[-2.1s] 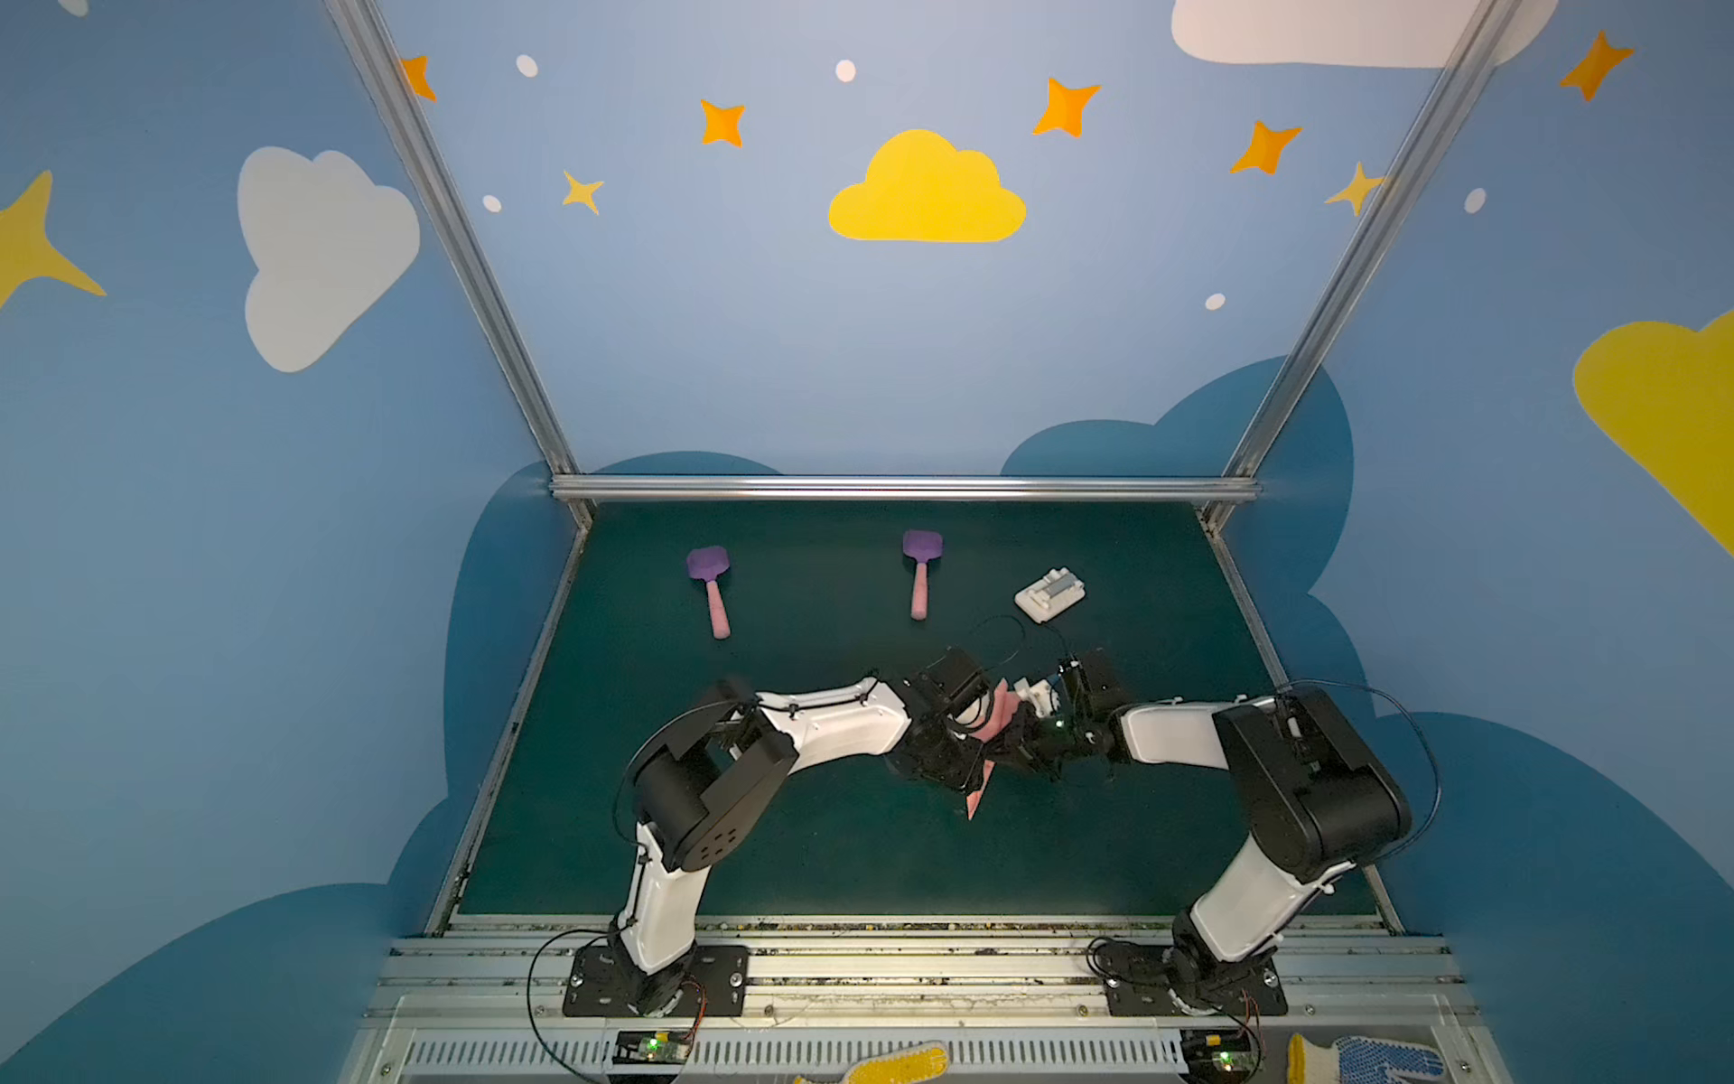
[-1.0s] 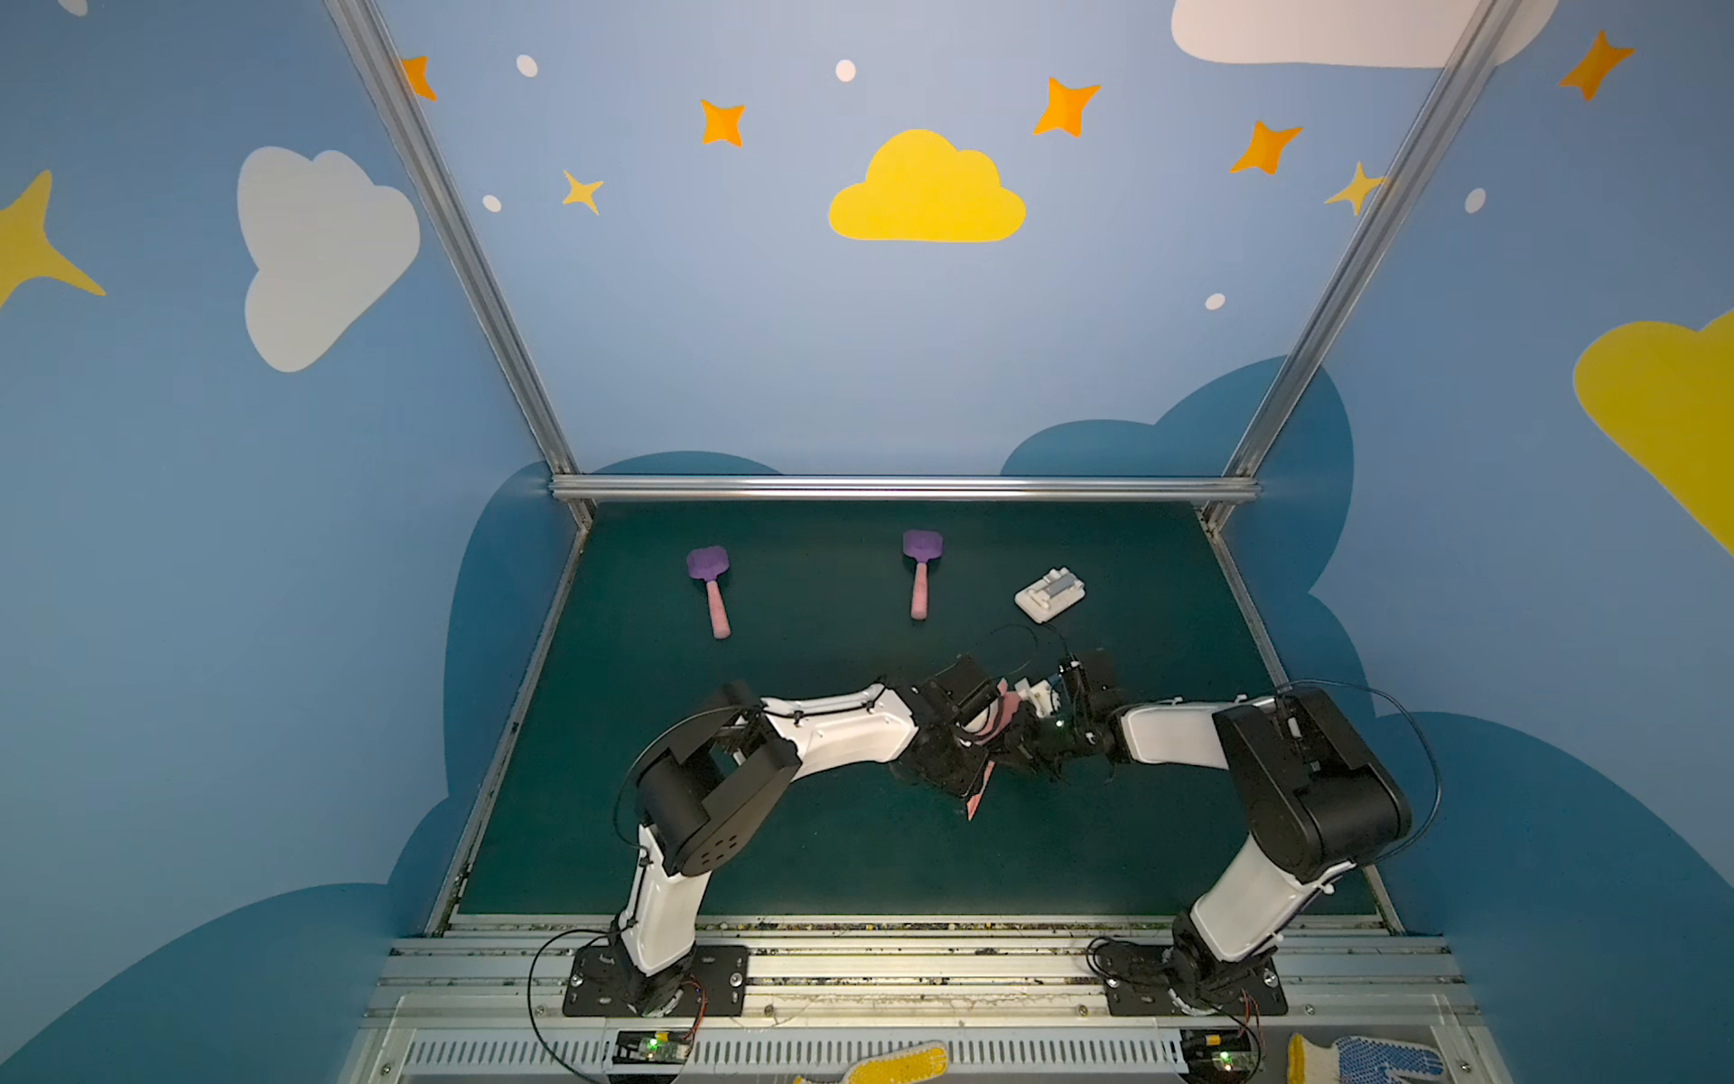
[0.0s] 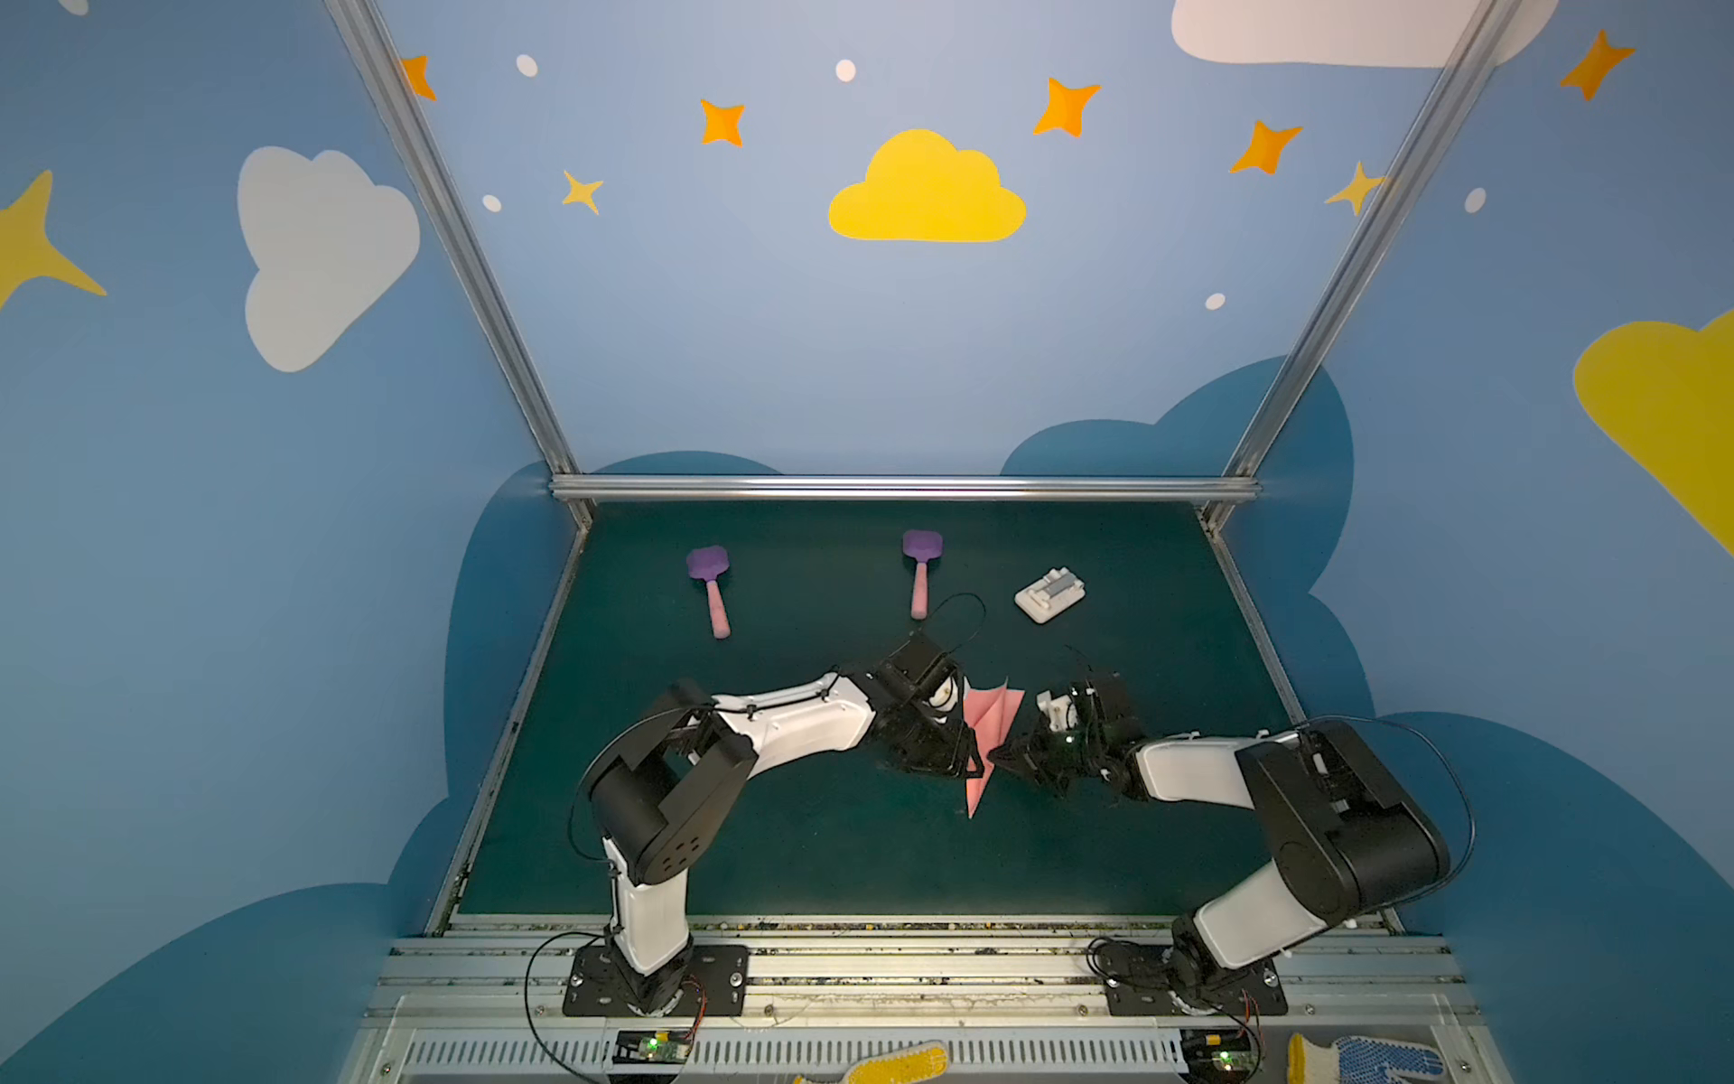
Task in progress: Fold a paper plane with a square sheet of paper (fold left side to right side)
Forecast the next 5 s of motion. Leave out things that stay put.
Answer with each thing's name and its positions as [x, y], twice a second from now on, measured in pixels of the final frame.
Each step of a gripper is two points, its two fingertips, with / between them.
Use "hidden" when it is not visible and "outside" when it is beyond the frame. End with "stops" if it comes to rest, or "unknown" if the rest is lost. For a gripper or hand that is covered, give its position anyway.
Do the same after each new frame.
robot's left gripper: [952, 766]/[982, 773] [949, 774]/[981, 793] [948, 771]/[980, 792] [957, 768]/[984, 788] [961, 769]/[979, 781] [964, 768]/[979, 777] [970, 773]/[982, 780] [972, 776]/[982, 783] [970, 778]/[981, 785] [983, 764]/[984, 764] [994, 770]/[995, 770]

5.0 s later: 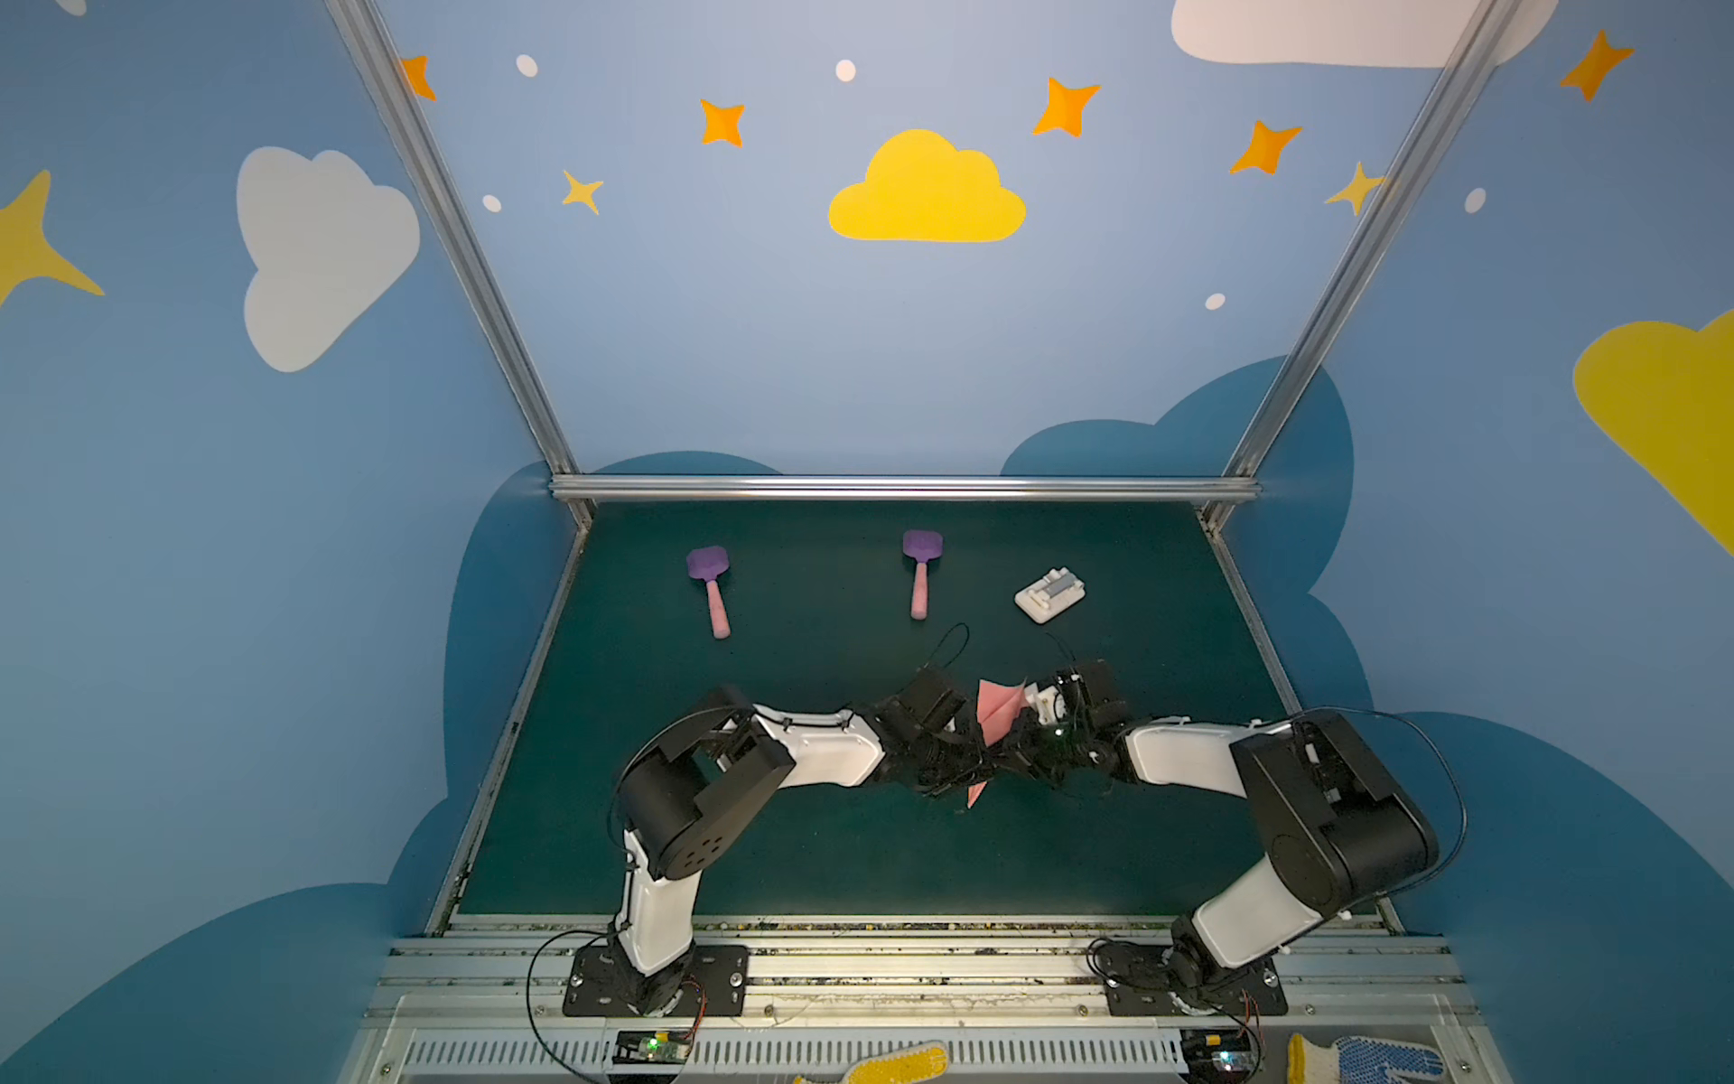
robot's left gripper: [994, 770]/[995, 770] [987, 772]/[987, 772] [974, 788]/[974, 788] [983, 790]/[983, 790] [994, 779]/[995, 779] [987, 780]/[987, 780] [981, 787]/[981, 787] [966, 801]/[967, 801] [973, 796]/[973, 796] [991, 786]/[991, 786] [985, 788]/[985, 788]

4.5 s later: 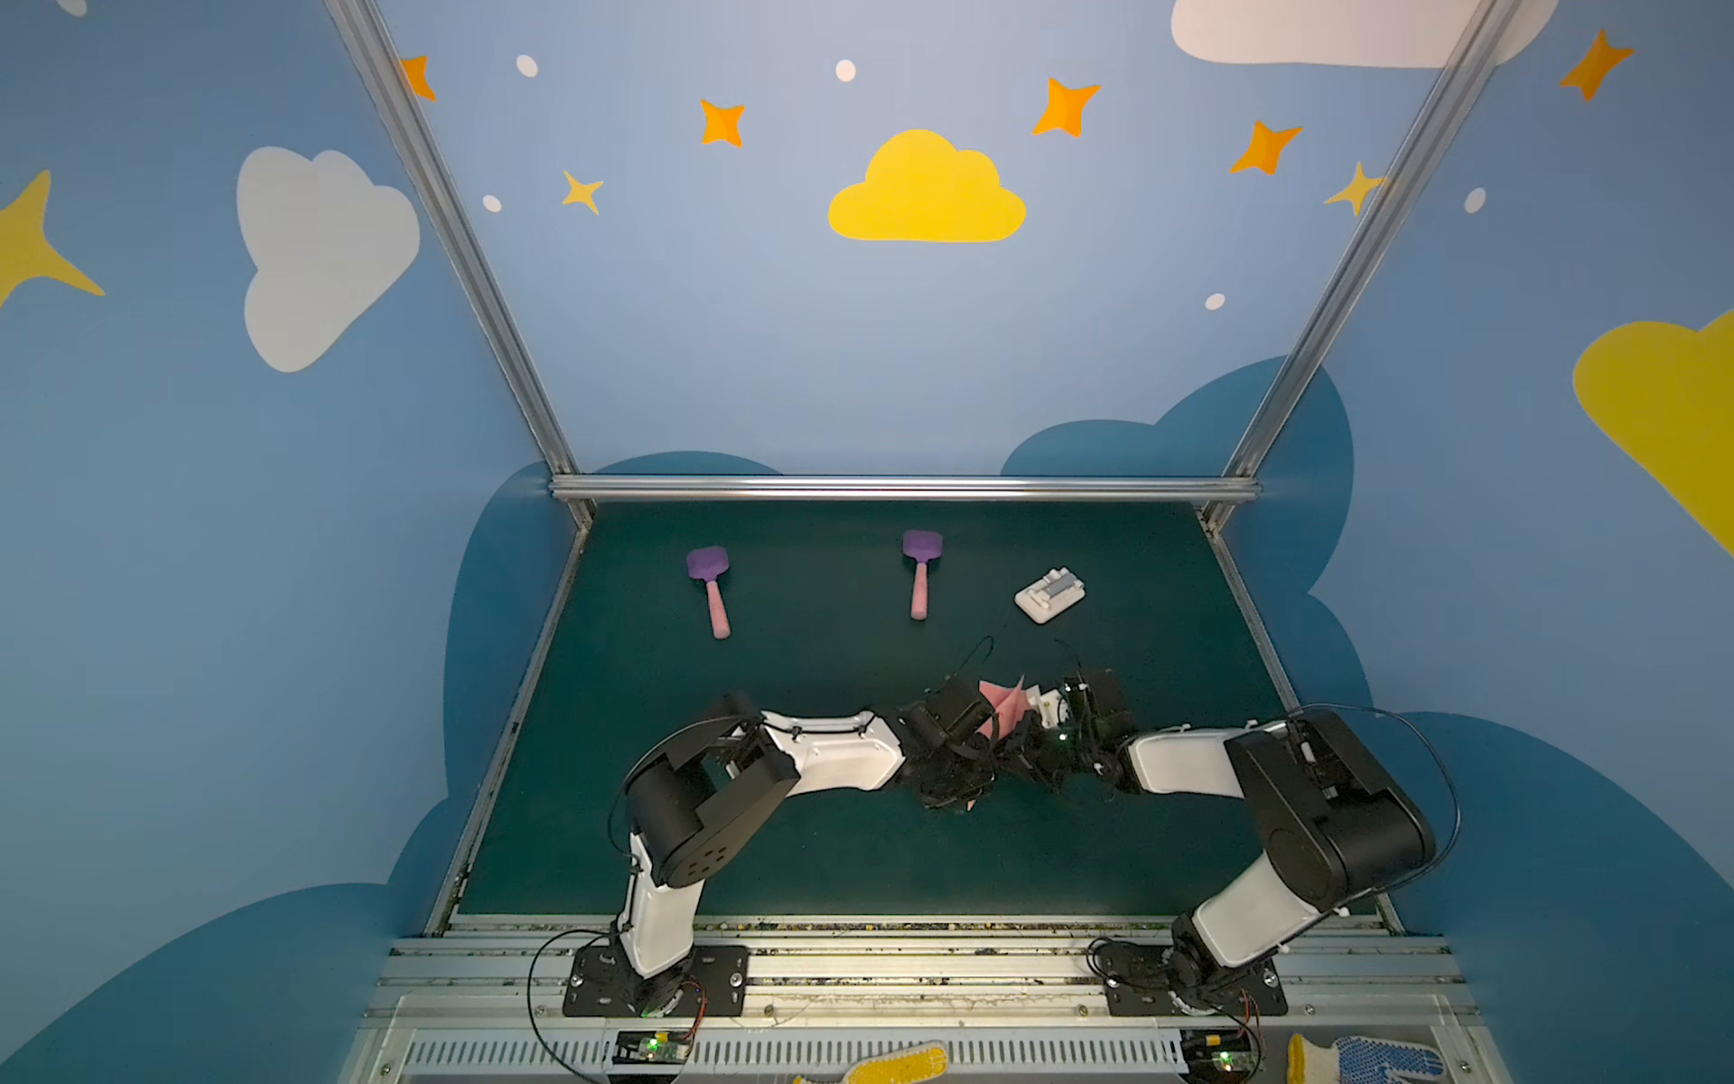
robot's right gripper: [985, 756]/[985, 756] [985, 756]/[985, 756] [985, 755]/[985, 755] [986, 754]/[986, 754] [987, 754]/[987, 754] [1009, 738]/[1009, 738] [1022, 741]/[1024, 742] [990, 773]/[990, 773] [990, 760]/[990, 760] [1011, 748]/[1011, 748] [1024, 722]/[1024, 722]

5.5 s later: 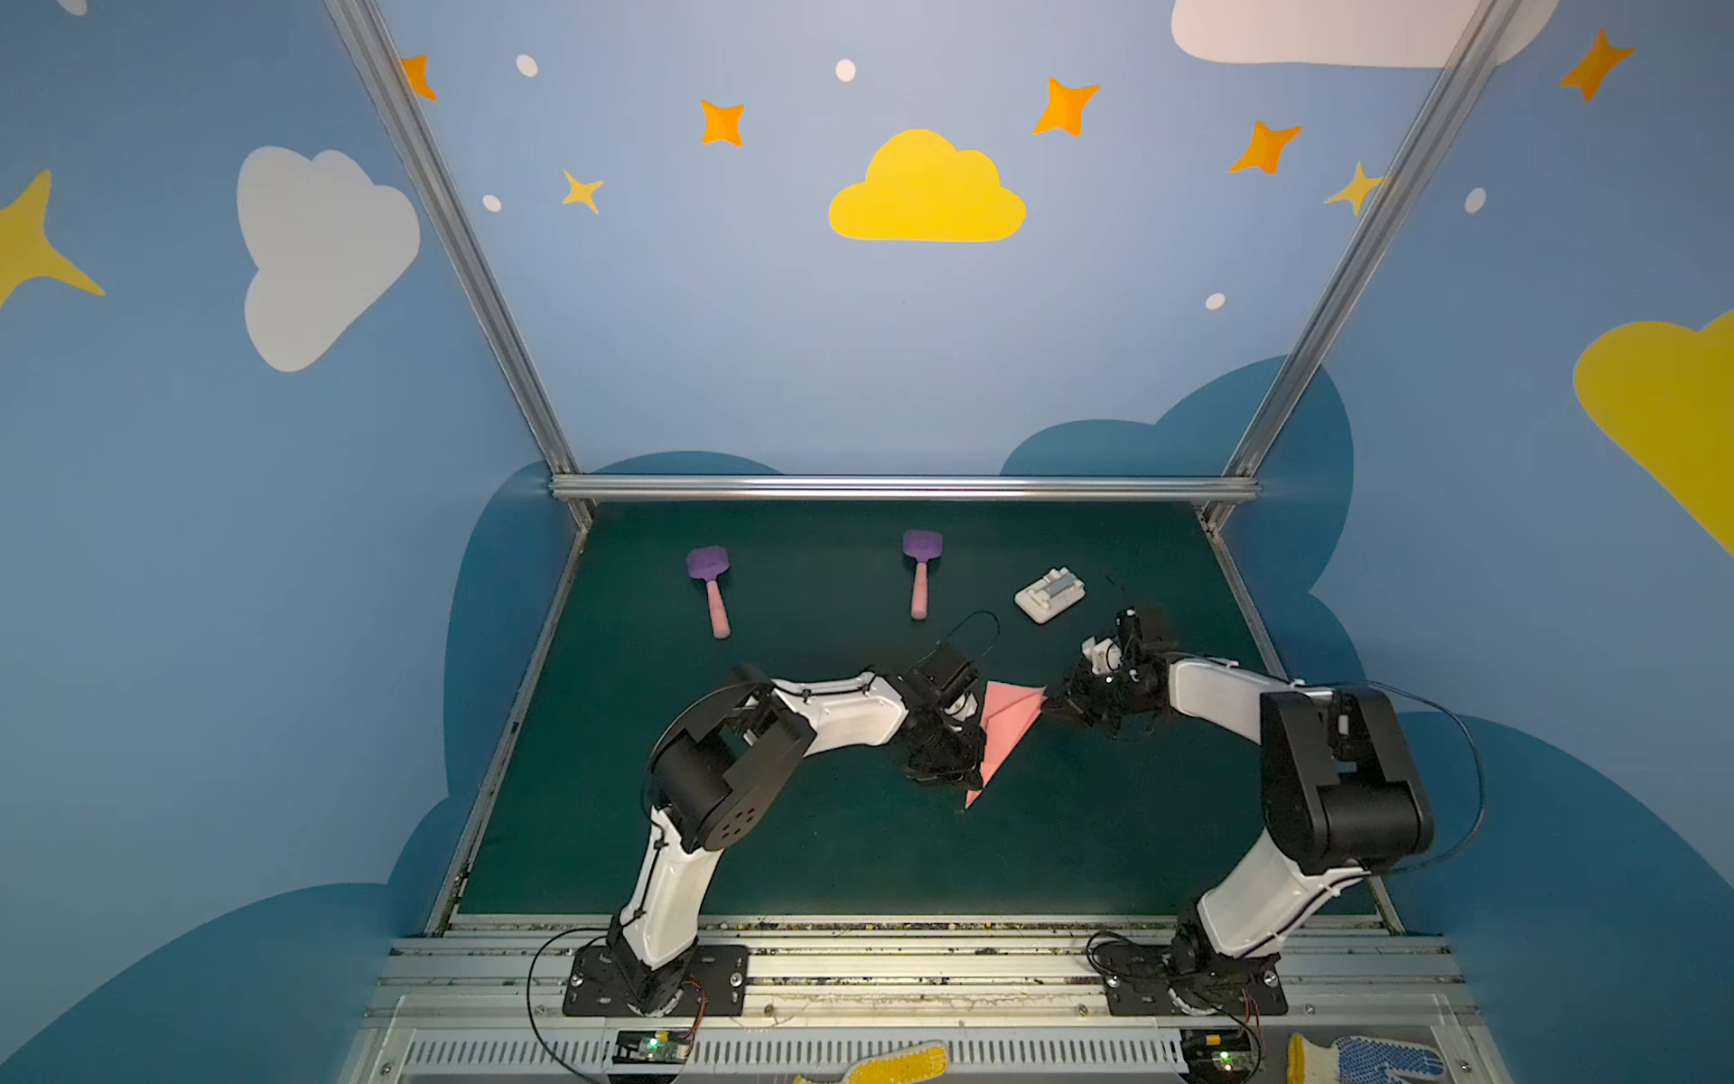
robot's right gripper: [1042, 706]/[1042, 706] [1026, 709]/[1026, 709] [1008, 743]/[1008, 743] [1036, 719]/[1037, 719] [1045, 714]/[1045, 714] [1001, 722]/[1001, 722] [1006, 724]/[1006, 724] [1021, 716]/[1021, 716] [1030, 708]/[1030, 708] [1032, 703]/[1032, 703] [1041, 692]/[1041, 692]

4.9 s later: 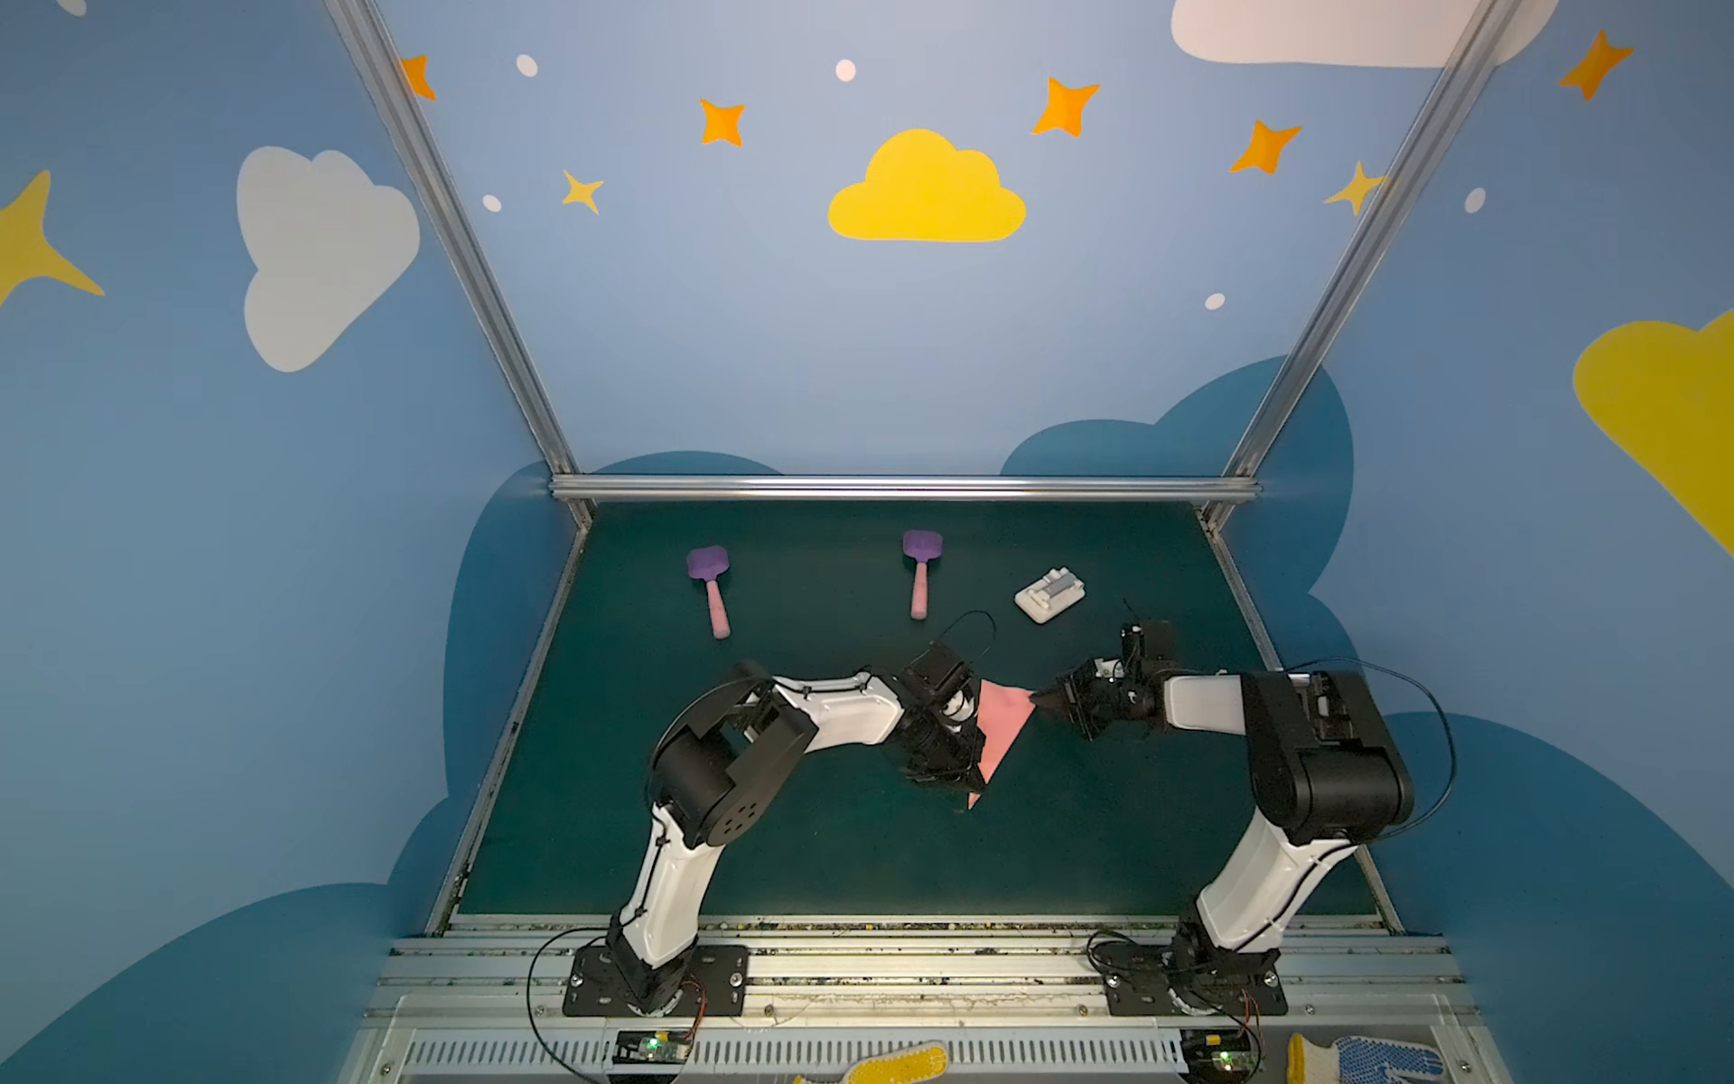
robot's right gripper: [1036, 697]/[1036, 697] [1025, 681]/[1025, 681] [1023, 709]/[1023, 709] [1013, 691]/[1013, 691] [1000, 718]/[1000, 718] [1009, 729]/[1009, 729] [1019, 723]/[1019, 723] [1028, 714]/[1028, 714] [1040, 700]/[1040, 700] [1061, 697]/[1061, 697] [989, 727]/[990, 727]

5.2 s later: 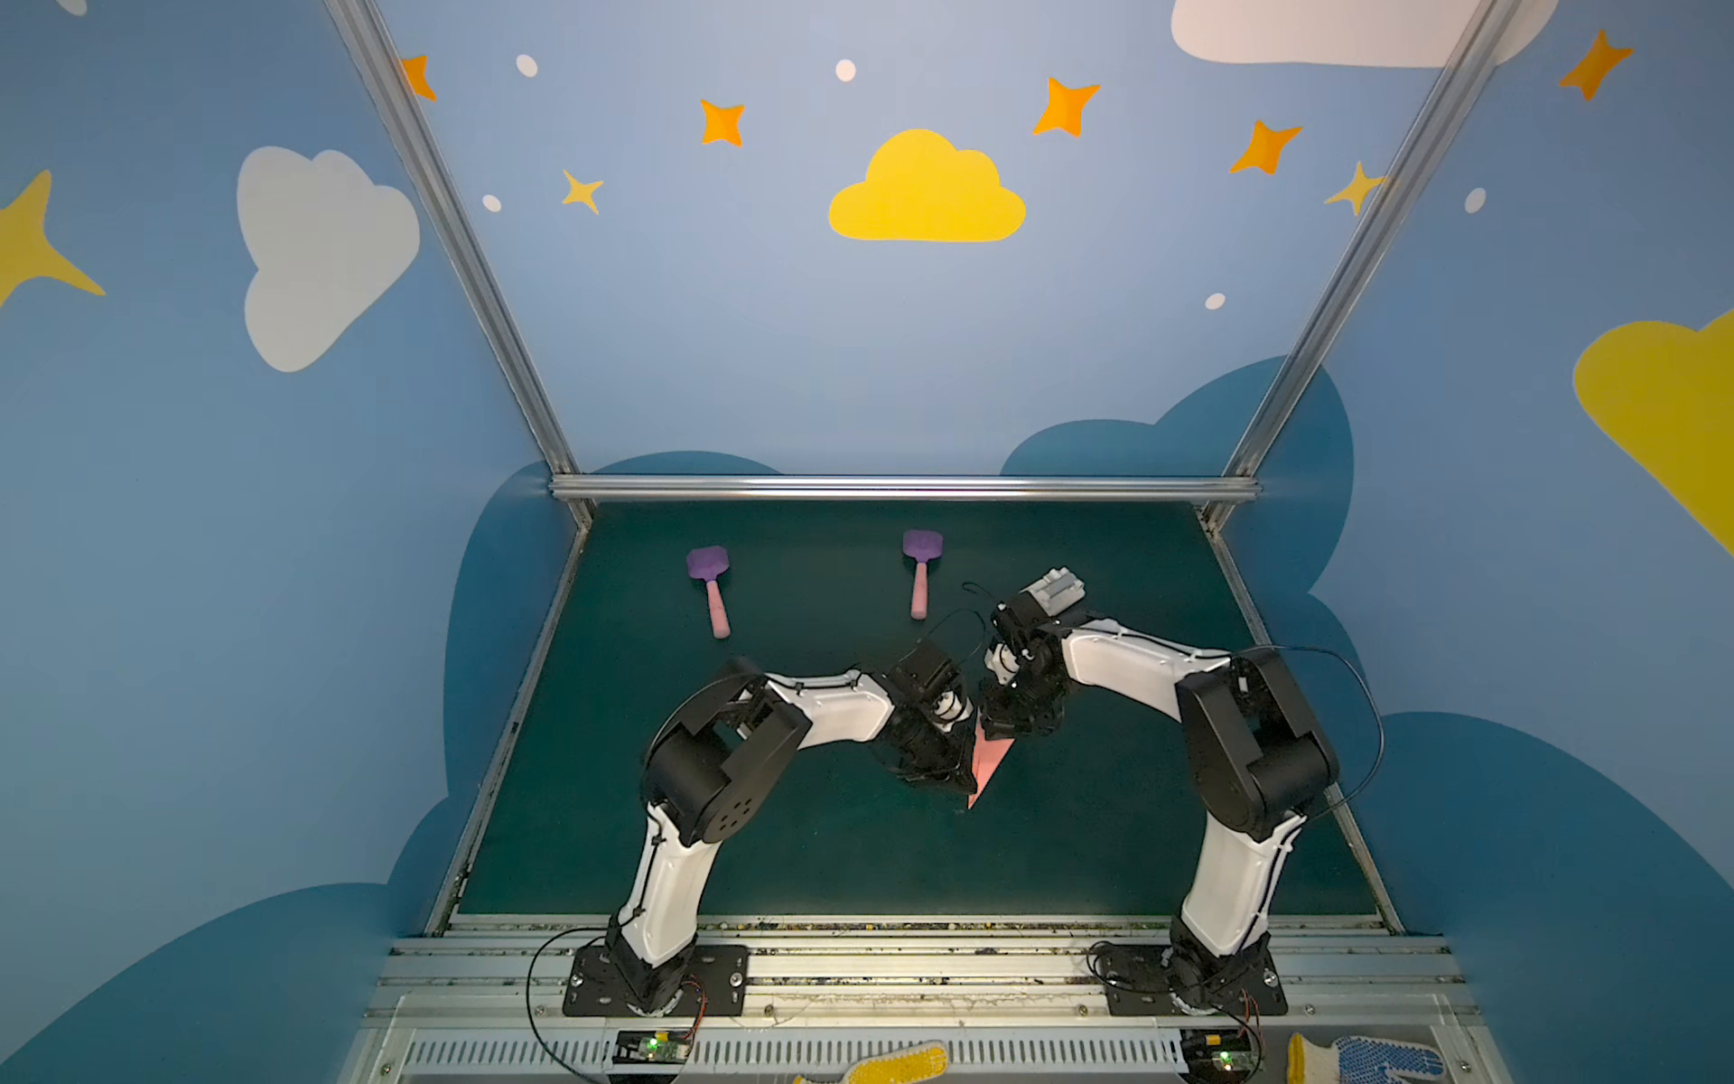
pink folded paper: [1000, 729] [1000, 729] [1000, 729] [1000, 729] [1000, 729] [1000, 729] [1000, 729] [1000, 729] [998, 729] [982, 729] [902, 711]
robot's left gripper: [974, 787]/[974, 787] [980, 777]/[980, 777] [986, 784]/[987, 784] [982, 790]/[982, 790] [978, 798]/[978, 798] [948, 820]/[949, 820] [952, 694]/[979, 691] [964, 687]/[991, 681] [992, 700]/[1011, 694] [997, 705]/[997, 705] [904, 645]/[904, 645]
robot's right gripper: [986, 736]/[986, 736] [986, 737]/[986, 737] [986, 737]/[986, 737] [986, 737]/[987, 737] [987, 737]/[988, 737] [978, 730]/[978, 730] [1031, 731]/[1042, 739] [1025, 754]/[1025, 754] stops

